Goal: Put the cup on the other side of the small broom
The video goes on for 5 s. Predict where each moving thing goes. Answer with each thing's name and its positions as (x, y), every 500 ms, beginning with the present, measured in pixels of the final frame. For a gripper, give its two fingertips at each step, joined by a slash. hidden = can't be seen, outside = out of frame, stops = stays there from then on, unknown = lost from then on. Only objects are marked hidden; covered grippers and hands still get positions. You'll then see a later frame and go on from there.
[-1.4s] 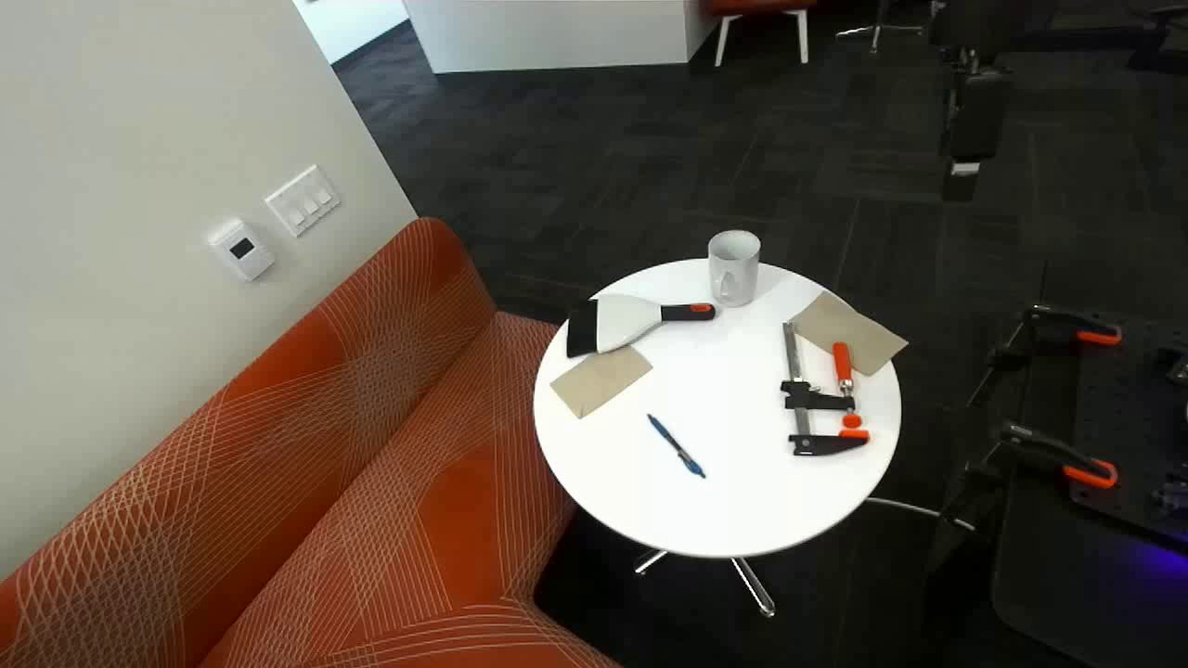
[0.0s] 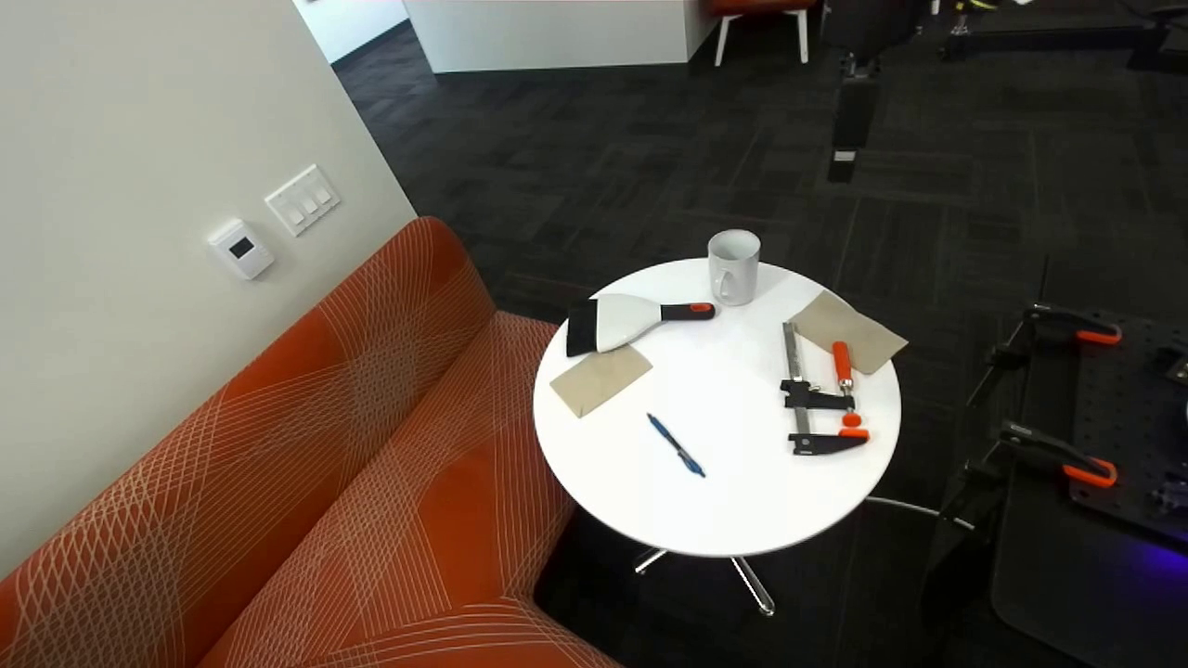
gripper: (839, 139)/(836, 177) (777, 129)/(749, 160) (753, 157)/(714, 182) (745, 175)/(704, 199) (746, 180)/(704, 202) (738, 211)/(695, 229) (731, 228)/(688, 245) (730, 242)/(686, 257) (730, 252)/(687, 267) (728, 258)/(695, 270) (715, 266)/(707, 269)

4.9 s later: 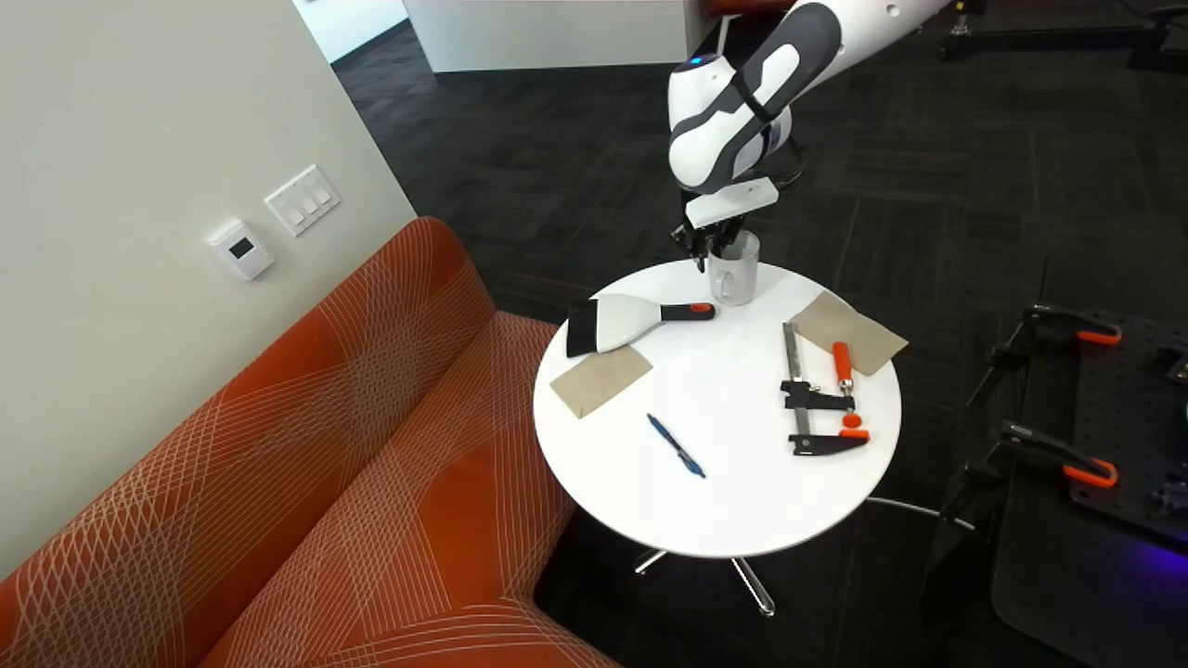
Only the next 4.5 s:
white mug: (733, 267) (735, 266) (738, 269) (743, 274) (727, 290) (706, 310) (695, 318) (691, 325) stops
gripper: (718, 264)/(703, 269) (717, 269)/(713, 271) (719, 260)/(714, 262) (728, 273)/(724, 276) (717, 315)/(714, 319) (695, 322)/(693, 327) (678, 328)/(676, 332) (678, 334)/(676, 338) (679, 333)/(677, 341) (671, 308)/(661, 338)

